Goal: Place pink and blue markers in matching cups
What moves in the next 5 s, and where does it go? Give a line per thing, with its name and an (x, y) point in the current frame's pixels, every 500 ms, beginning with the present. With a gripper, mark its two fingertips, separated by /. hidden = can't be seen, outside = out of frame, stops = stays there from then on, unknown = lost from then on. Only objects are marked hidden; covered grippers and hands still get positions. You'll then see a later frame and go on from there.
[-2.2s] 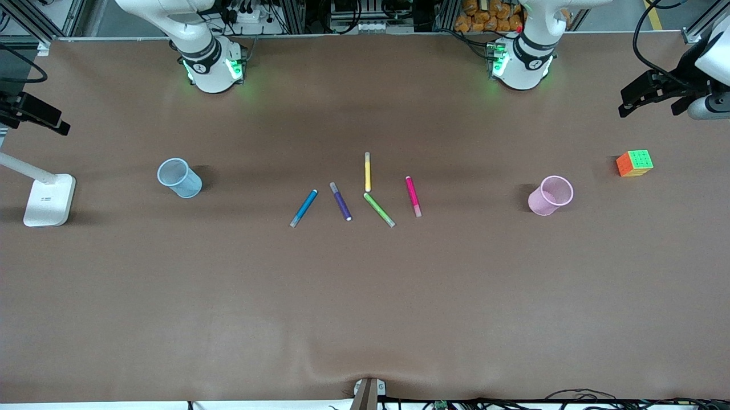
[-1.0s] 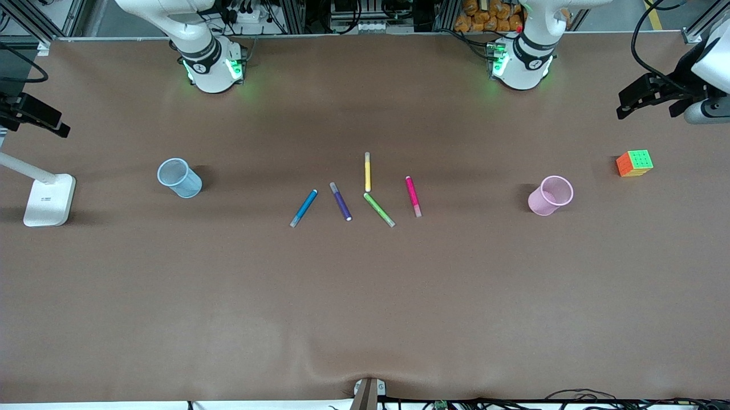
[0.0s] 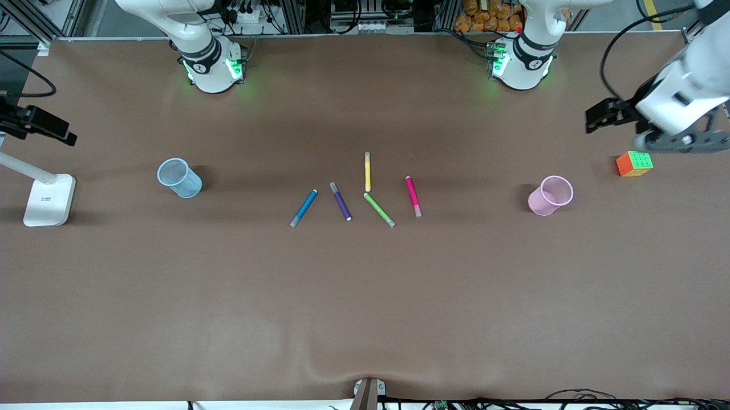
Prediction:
robot's left gripper: (590, 132)/(636, 132) (544, 166)/(586, 168) (499, 185)/(537, 185) (451, 191)/(485, 188) (418, 198)/(450, 193) (410, 206)/(436, 198) (406, 211)/(426, 204) (408, 211)/(424, 205) (410, 211)/(421, 207) (414, 212)/(418, 210) (418, 215)/(422, 213)
robot's right gripper: (28, 136)/(74, 141) (54, 156)/(97, 162) (89, 173)/(130, 177) (139, 198)/(175, 204) (189, 208)/(222, 218) (244, 213)/(272, 227) (271, 213)/(291, 225) (286, 217)/(302, 226) (290, 218)/(300, 224) (294, 221)/(299, 223) (288, 221)/(293, 224)

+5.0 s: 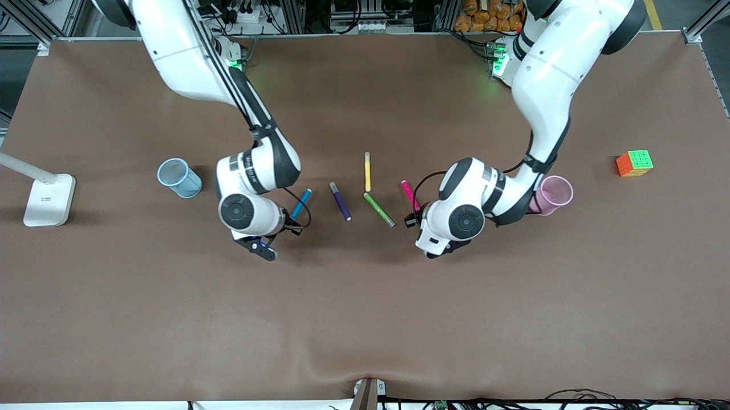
blue marker: (300, 207) (236, 196) (167, 183) (163, 181) (167, 179) (170, 176) (173, 175) (177, 179) stops
pink marker: (412, 199) (461, 203) (512, 206) (550, 189) (554, 192) (557, 194) (559, 196) (555, 197) stops
robot's left gripper: (418, 215)/(423, 213) (469, 222)/(475, 220) (517, 229)/(524, 228) (562, 210)/(569, 209) (573, 211)/(579, 210) (575, 214)/(582, 214) (570, 213)/(576, 213) (563, 211)/(570, 211) (555, 213)/(585, 213) (567, 211)/(606, 210) (587, 200)/(629, 197)
robot's right gripper: (287, 221)/(292, 223) (227, 216)/(233, 217) (169, 205)/(173, 202) (169, 196)/(171, 191) (176, 186)/(177, 181) (175, 183)/(175, 177) (179, 182)/(179, 170) (164, 193)/(165, 163) (108, 203)/(121, 179) (80, 188)/(114, 176) (21, 172)/(68, 166)

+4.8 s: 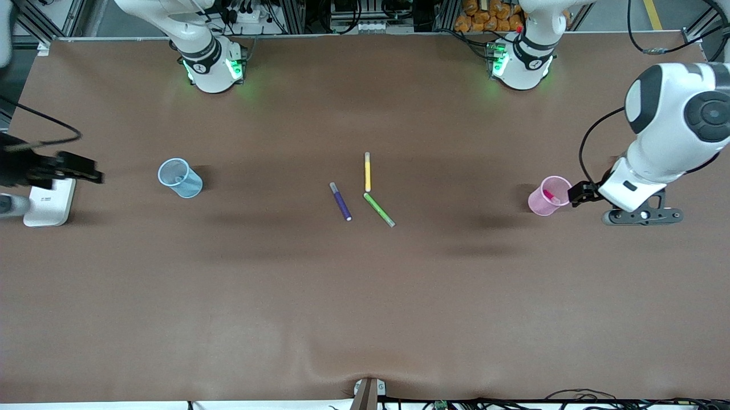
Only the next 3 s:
robot's left gripper: (577, 206)/(617, 204) (600, 187)/(644, 183) (613, 150)/(660, 145) (602, 126)/(651, 123) (608, 120)/(657, 117) (608, 104)/(658, 101) (621, 107)/(670, 103)
robot's right gripper: (58, 185)/(103, 179) outside/(46, 156) outside/(40, 142) (27, 127)/(65, 137) (17, 126)/(62, 136) stops

